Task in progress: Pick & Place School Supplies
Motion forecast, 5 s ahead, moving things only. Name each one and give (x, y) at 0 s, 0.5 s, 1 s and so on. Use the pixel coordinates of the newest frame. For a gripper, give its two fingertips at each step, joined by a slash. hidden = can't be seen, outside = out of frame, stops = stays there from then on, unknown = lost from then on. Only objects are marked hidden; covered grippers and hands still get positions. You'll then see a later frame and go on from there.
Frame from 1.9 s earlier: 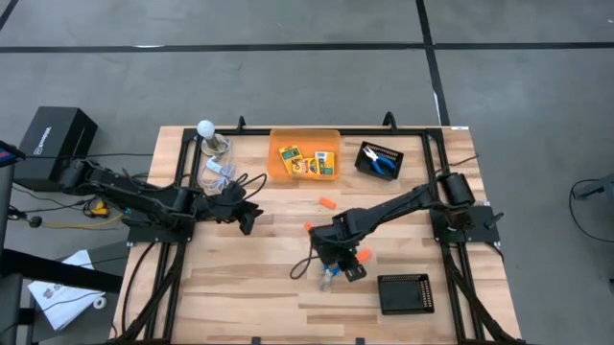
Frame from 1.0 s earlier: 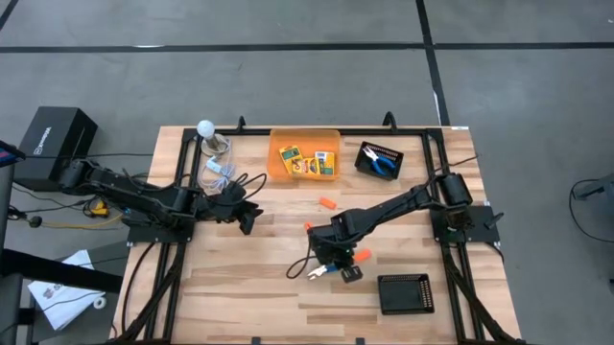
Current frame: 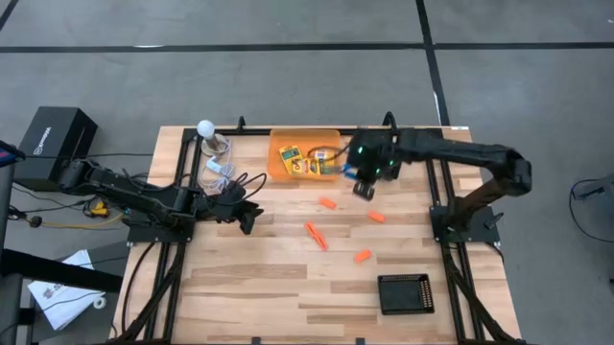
blue-handled pliers: (353, 173) (374, 149) (379, 161) (378, 159) (376, 167) (375, 167) (375, 167) (375, 167) hidden (376, 167) (376, 167)
robot's left gripper: (259, 206)/(264, 210) (259, 206)/(264, 210) (259, 206)/(264, 210) (259, 206)/(264, 210) (259, 206)/(264, 210) (273, 206)/(275, 211) (309, 210)/(310, 213) (302, 228)/(302, 237) (303, 220)/(299, 229) (315, 229)/(309, 239) (321, 231)/(315, 240)
robot's right gripper: (357, 176)/(357, 176) (378, 161)/(378, 161) (384, 172)/(384, 172) (381, 167)/(381, 167) (376, 170)/(380, 167) (366, 205)/(365, 204) (365, 239)/(363, 238) (350, 216)/(347, 216) (354, 172)/(350, 171) (369, 152)/(365, 150) (370, 153)/(366, 151)

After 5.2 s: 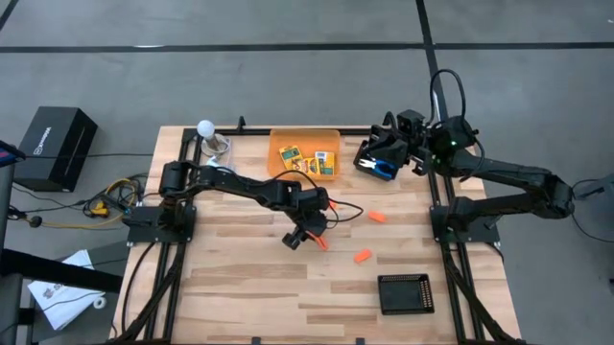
small orange block: (319, 240) (319, 240) (319, 240) (322, 241) (328, 225) (336, 199) (327, 167) (322, 163) (319, 166) stops
robot's left gripper: (321, 231)/(315, 240) (321, 232)/(315, 240) (323, 234)/(317, 242) (320, 238)/(317, 241) (334, 231)/(332, 234) (340, 215)/(339, 219) (325, 168)/(324, 170) (313, 174)/(311, 174) stops
robot's right gripper: (370, 153)/(366, 151) (370, 153)/(366, 151) (370, 153)/(366, 151) (370, 153)/(366, 151) (371, 151)/(366, 149) (394, 149)/(389, 145) (388, 149)/(385, 144) (350, 171)/(347, 164) (344, 172)/(338, 158) (341, 171)/(336, 157) (325, 176)/(320, 164)

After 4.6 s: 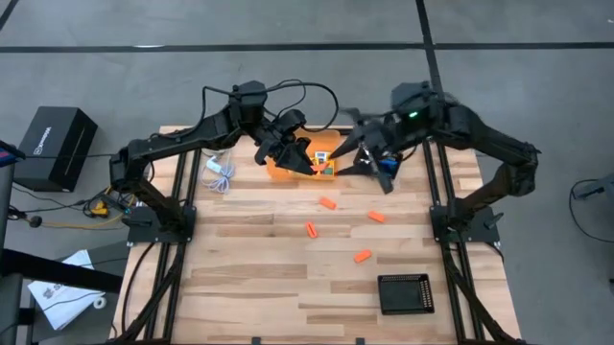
small orange block: (319, 168) (318, 168) (317, 168) (316, 168) (315, 169) (327, 178) (382, 228) (399, 278) (403, 292) stops
robot's left gripper: (315, 173)/(312, 174) (315, 173)/(312, 174) (314, 173)/(312, 174) (314, 173)/(311, 174) (314, 174)/(311, 174) (307, 156)/(295, 158) (299, 116)/(294, 120) (304, 136)/(300, 140) (307, 143)/(303, 146) stops
robot's right gripper: (336, 175)/(330, 161) (325, 175)/(321, 163) (322, 175)/(317, 164) (321, 173)/(318, 166) (320, 170)/(319, 168) (329, 165)/(328, 163) (394, 234)/(394, 233) (396, 277)/(396, 276) (401, 289)/(401, 289) (407, 295)/(409, 291) (403, 297)/(406, 290)

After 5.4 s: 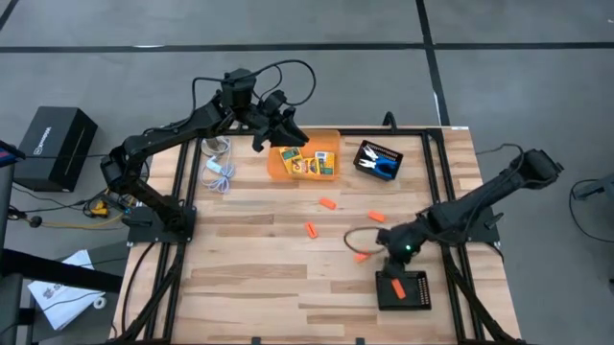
robot's left gripper: (308, 141)/(304, 144) (309, 141)/(306, 144) (320, 149)/(320, 151) (332, 163)/(332, 163) (337, 172)/(337, 172) (328, 168)/(328, 168) (314, 173)/(314, 173) (306, 170)/(306, 170) stops
robot's right gripper: (380, 276)/(382, 271) (351, 238)/(352, 235) (357, 226)/(357, 226) (369, 216)/(369, 216) (377, 212)/(377, 212) (379, 216)/(379, 216) (379, 215)/(379, 215) (380, 217)/(380, 217) (381, 213)/(381, 213) (379, 209)/(379, 209) (377, 221)/(377, 221)

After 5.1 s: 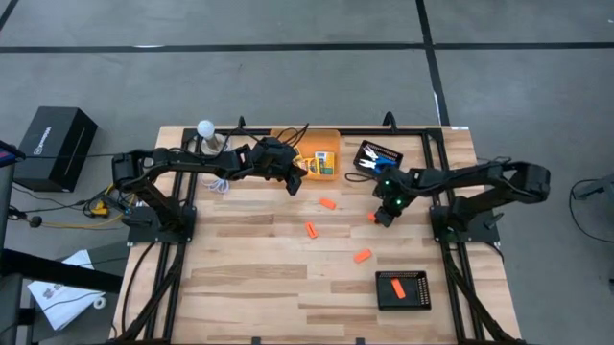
robot's right gripper: (377, 223)/(377, 223) (375, 220)/(375, 220) (369, 206)/(369, 206) (376, 214)/(376, 214) (377, 210)/(377, 210) (378, 208)/(378, 208) (380, 205)/(380, 205) (373, 198)/(373, 198) (372, 210)/(372, 210) (375, 207)/(375, 207) (380, 206)/(380, 206)

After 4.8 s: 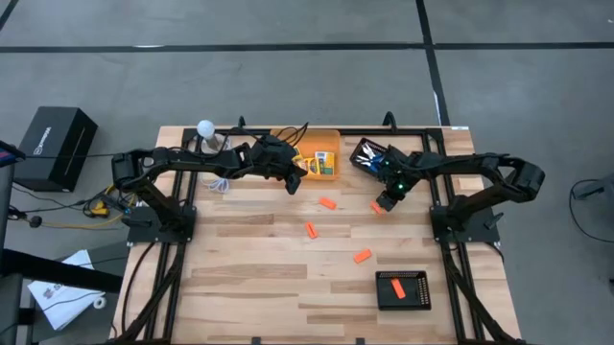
small orange block: (378, 208) (376, 208) (376, 208) (376, 208) (376, 208) (376, 208) (377, 207) (377, 206) (379, 214) (387, 239) (401, 272)
robot's right gripper: (380, 206)/(380, 206) (381, 202)/(381, 202) (382, 195)/(382, 195) (378, 203)/(384, 199) (377, 208)/(383, 205) (373, 208)/(380, 204) (374, 208)/(380, 204) (377, 213)/(379, 212) (368, 204)/(369, 204) (393, 248)/(393, 247) (402, 280)/(403, 279)

